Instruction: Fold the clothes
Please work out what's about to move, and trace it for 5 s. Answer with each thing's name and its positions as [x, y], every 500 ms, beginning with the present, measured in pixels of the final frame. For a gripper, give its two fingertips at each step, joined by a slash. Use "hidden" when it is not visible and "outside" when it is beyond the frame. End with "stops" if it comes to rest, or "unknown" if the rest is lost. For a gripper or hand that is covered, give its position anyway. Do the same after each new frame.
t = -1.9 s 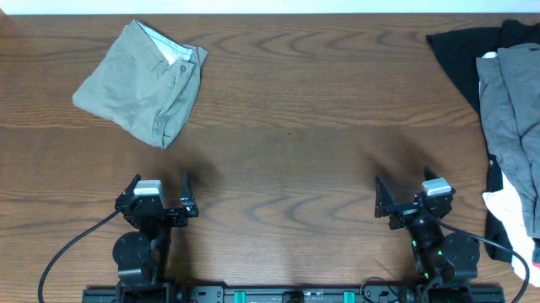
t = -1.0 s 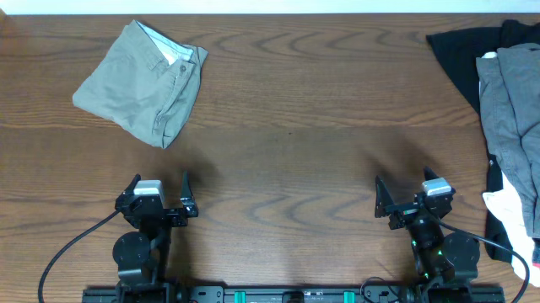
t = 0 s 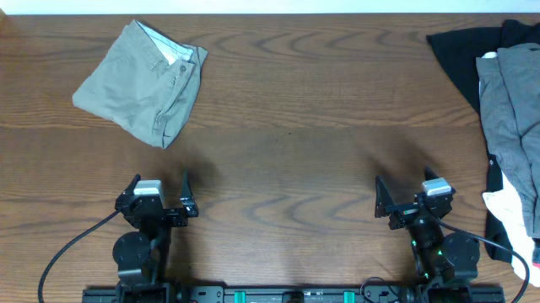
robot's left gripper: [143, 175]/[188, 173] [143, 175]/[188, 173] [143, 175]/[188, 173] [143, 175]/[188, 173] [143, 175]/[188, 173] [143, 175]/[188, 173] [143, 175]/[188, 173] [143, 175]/[188, 173] [143, 175]/[188, 173] [147, 174]/[191, 174] [155, 166]/[199, 171]
robot's right gripper: [377, 177]/[422, 168] [377, 177]/[422, 168] [377, 177]/[422, 168] [377, 177]/[422, 168] [378, 177]/[422, 168] [377, 177]/[422, 168] [377, 177]/[422, 168] [377, 177]/[422, 168] [377, 177]/[422, 168] [377, 177]/[422, 168] [380, 170]/[427, 156]

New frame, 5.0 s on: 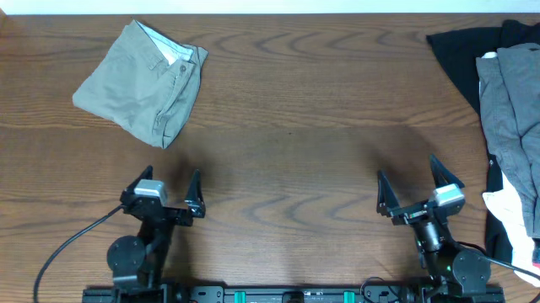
grey shorts: [523, 130] [523, 130] [523, 130] [523, 130] [523, 130] [523, 130] [523, 130] [486, 122] [442, 114] [408, 113] [375, 112]
robot's left gripper: [155, 166]/[199, 171] [148, 131]/[192, 130] [156, 117]/[197, 112] [156, 115]/[198, 110] [156, 115]/[198, 110] [156, 113]/[197, 108] [156, 113]/[197, 108] [154, 108]/[196, 103] [154, 107]/[196, 103] [166, 112]/[208, 110] [231, 112]/[263, 116]
robot's right gripper: [380, 170]/[427, 156] [390, 134]/[437, 131] [394, 119]/[435, 122] [484, 142]/[526, 167] outside outside outside [516, 109]/[516, 109] [344, 90]/[344, 90] [292, 87]/[317, 76] [373, 86]/[398, 90]

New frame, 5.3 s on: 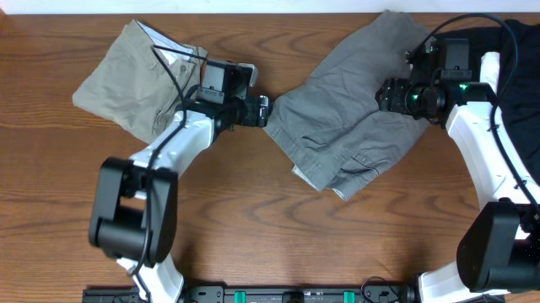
grey shorts: [354, 112] [354, 112] [313, 96] [283, 86] [283, 86] [284, 85] [282, 84] stops
robot's left gripper: [245, 103]/[272, 108] [269, 113]/[276, 115] [227, 73]/[228, 73] [200, 85]/[224, 81] [191, 135]/[216, 128] [208, 121]/[212, 120] [204, 56]/[204, 55] [160, 51]/[183, 45] [179, 120]/[201, 113] [211, 148]/[234, 144] [226, 156]/[228, 156]
robot's right gripper: [377, 95]/[403, 100] [377, 97]/[403, 101] [377, 100]/[404, 104] [380, 99]/[409, 103] [381, 99]/[411, 103] [382, 99]/[411, 103] [382, 99]/[411, 103] [383, 99]/[412, 103] [384, 87]/[417, 90] [376, 89]/[408, 93] [370, 88]/[403, 92]

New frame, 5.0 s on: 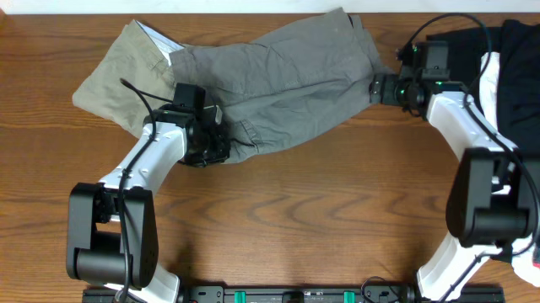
grey shorts: [279, 85] [279, 99] [280, 118] [280, 129] [279, 130] [279, 130] [283, 131] [288, 132] [289, 133] [297, 127] [306, 120]
robot's left gripper: [226, 156]/[228, 156] [226, 189]/[227, 188] [209, 199]/[209, 198] [189, 197]/[193, 196] [182, 184]/[192, 182] [163, 156]/[198, 147] [152, 150]/[186, 136] [180, 146]/[207, 135] [213, 140]/[219, 137] [210, 96]/[211, 96] [178, 70]/[179, 71]
robot's right gripper: [370, 88]/[403, 92] [367, 89]/[397, 96] [372, 99]/[393, 103] [377, 131]/[385, 133] [376, 98]/[394, 97] [346, 110]/[357, 109] [365, 87]/[365, 87] [380, 74]/[380, 74] [381, 74]/[381, 74] [407, 65]/[407, 65] [470, 47]/[470, 47]

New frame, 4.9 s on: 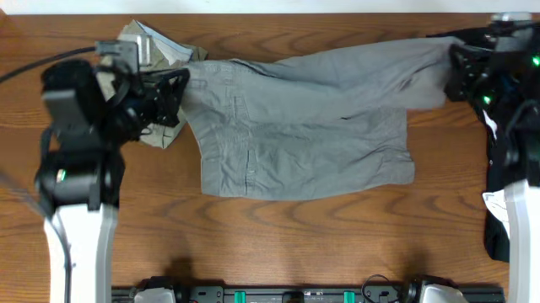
grey shorts: [306, 120] [304, 121] [292, 110] [291, 115] [291, 120] [291, 120] [292, 118] [293, 113] [310, 112] stops
robot's left gripper: [184, 71]/[185, 71] [162, 67]/[163, 68] [187, 32]/[188, 32] [169, 52]/[193, 46] [165, 135]/[191, 127] [168, 170]/[195, 161] [169, 173]/[195, 164] [171, 173]/[197, 164] [211, 196]/[234, 187] [234, 197]/[258, 193] [242, 204]/[242, 204]
robot's right gripper: [457, 47]/[457, 47] [481, 46]/[481, 46] [420, 24]/[420, 24] [400, 67]/[420, 74] [373, 141]/[393, 147] [358, 198]/[380, 203] [361, 207]/[374, 211] [395, 174]/[395, 174] [433, 152]/[433, 152] [433, 151]/[433, 151] [434, 147]/[434, 147]

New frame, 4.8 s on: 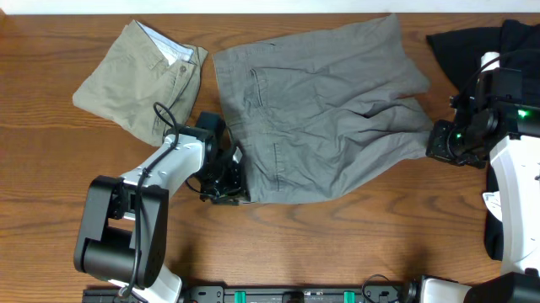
grey shorts: [313, 112] [314, 109] [316, 124] [316, 124] [316, 124] [316, 124] [311, 120] [315, 132] [306, 154] [297, 162] [297, 161]
robot's left gripper: [242, 203]/[250, 200] [203, 186]/[203, 185] [176, 179]/[181, 177] [220, 208]/[242, 202] [234, 221]/[256, 215] [250, 219]/[254, 217] [223, 196]/[224, 196] [202, 181]/[202, 181] [195, 189]/[196, 189] [198, 187]/[199, 187] [196, 181]/[198, 181]
robot's right gripper: [433, 150]/[433, 150] [447, 166]/[447, 166] [450, 153]/[450, 153] [448, 155]/[448, 155] [448, 153]/[448, 153] [449, 151]/[449, 151] [453, 140]/[453, 140] [493, 104]/[493, 104] [481, 95]/[481, 95] [439, 130]/[459, 137] [387, 195]/[408, 201]

